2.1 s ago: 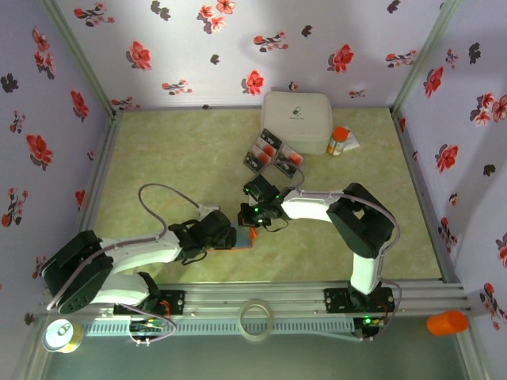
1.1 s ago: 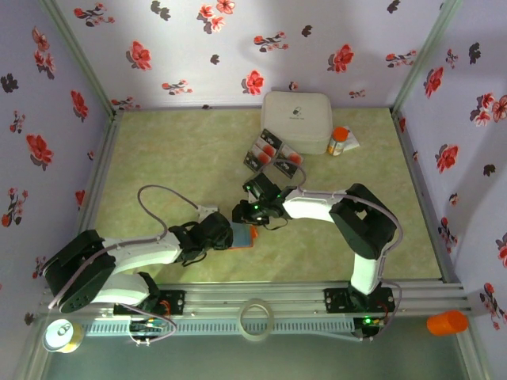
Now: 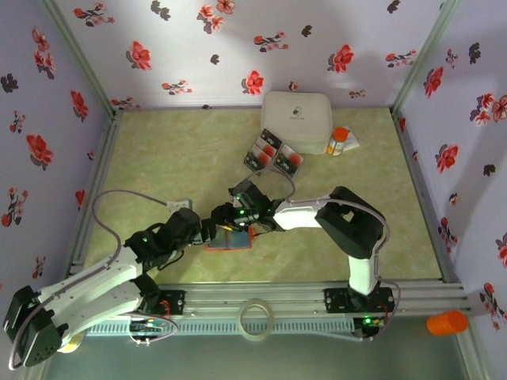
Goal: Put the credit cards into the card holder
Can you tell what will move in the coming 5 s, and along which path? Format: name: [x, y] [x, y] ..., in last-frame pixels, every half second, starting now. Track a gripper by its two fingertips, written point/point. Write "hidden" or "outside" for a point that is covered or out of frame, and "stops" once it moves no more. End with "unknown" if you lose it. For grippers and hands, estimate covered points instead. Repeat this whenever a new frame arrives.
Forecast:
orange card holder: [229, 236] [228, 236] [227, 237] [227, 237] [227, 237] [228, 237] [227, 237] [232, 235] [238, 235] stops
robot's left gripper: [183, 227]/[210, 224] [183, 229]/[208, 225] [186, 239]/[209, 236] [189, 239]/[210, 238] [190, 239]/[211, 238] [191, 239]/[212, 238] [191, 239]/[212, 238] [194, 239]/[215, 237] [200, 237]/[221, 237] stops
robot's right gripper: [211, 221]/[220, 224] [211, 225]/[219, 228] [211, 225]/[219, 228] [215, 220]/[223, 224] [250, 222]/[263, 222] [252, 230]/[265, 229] [247, 230]/[261, 229] [260, 229]/[260, 229] [268, 228]/[269, 228] [271, 216]/[282, 216] [283, 157]/[295, 158]

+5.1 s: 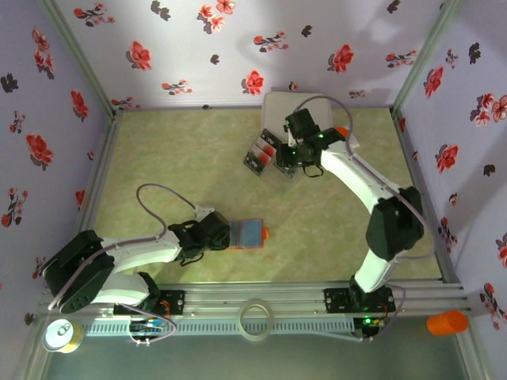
black VIP credit card: [285, 165] [284, 165] [283, 165] [281, 165] [266, 173] [252, 202] [247, 216] [244, 221] [245, 224] stops
robot's right gripper: [282, 160]/[293, 159] [286, 161]/[295, 159] [288, 163]/[291, 162] [284, 163]/[284, 162] [268, 161]/[269, 161] [256, 204]/[256, 204] [252, 216]/[252, 216] [249, 223]/[250, 223] [251, 225]/[251, 225] [251, 226]/[251, 226] [253, 228]/[254, 228]

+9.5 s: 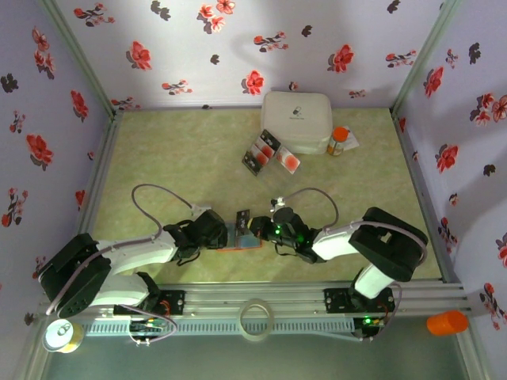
black VIP credit card: [243, 223] [242, 224] [241, 225] [240, 228] [241, 232] [242, 234] [241, 234] [240, 234] stops
robot's right gripper: [250, 223]/[250, 223] [250, 224]/[250, 224] [248, 225]/[248, 225] [248, 231]/[248, 231] [249, 233]/[249, 233] [250, 234]/[250, 234] [248, 234]/[248, 234] [248, 235]/[249, 235] [245, 234]/[245, 234] stops

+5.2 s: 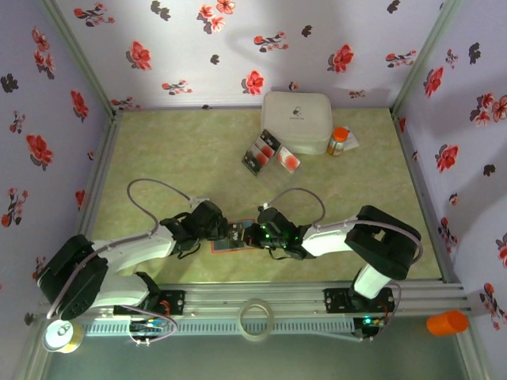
orange card holder: [234, 236] [233, 236] [233, 237] [232, 237] [231, 236] [231, 236] [241, 233] [249, 232] stops
black VIP credit card: [236, 235] [235, 235] [234, 235] [227, 235] [222, 236] [222, 236] [230, 233] [238, 231] stops
robot's left gripper: [198, 226]/[222, 224] [184, 231]/[208, 226] [180, 238]/[205, 232] [181, 237]/[206, 232] [181, 237]/[206, 232] [181, 236]/[206, 232] [183, 236]/[208, 232] [201, 231]/[226, 228] [196, 229]/[222, 227] [195, 231]/[221, 230] [195, 231]/[221, 231]
robot's right gripper: [244, 236]/[245, 236] [244, 236]/[244, 236] [244, 236]/[244, 236] [236, 235]/[237, 235] [231, 228]/[240, 229] [253, 227]/[268, 226] [271, 224]/[272, 224] [279, 223]/[286, 223] [263, 221]/[264, 221] [248, 225]/[249, 225] [245, 227]/[246, 227]

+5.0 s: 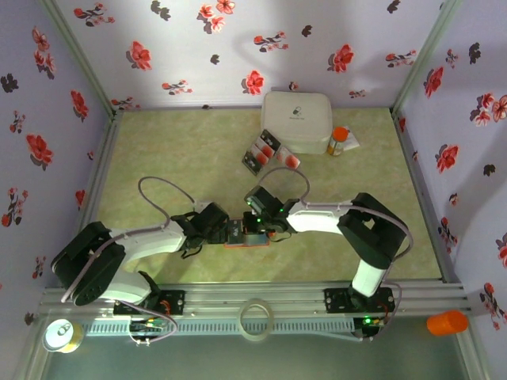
robot's left gripper: [195, 231]/[221, 231] [196, 231]/[221, 231] [196, 231]/[221, 230] [193, 233]/[218, 232] [193, 234]/[218, 233] [193, 233]/[218, 233] [193, 233]/[218, 233] [190, 232]/[216, 230] [187, 224]/[215, 220] [208, 222]/[235, 222] [209, 223]/[236, 224]
robot's right gripper: [246, 227]/[246, 227] [242, 228]/[243, 228] [242, 226]/[242, 226] [243, 231]/[244, 231] [242, 232]/[242, 232] [243, 235]/[244, 235] [242, 236]/[242, 236] [245, 226]/[252, 226] [262, 213]/[272, 212] [264, 219]/[265, 219] [260, 217]/[270, 217]

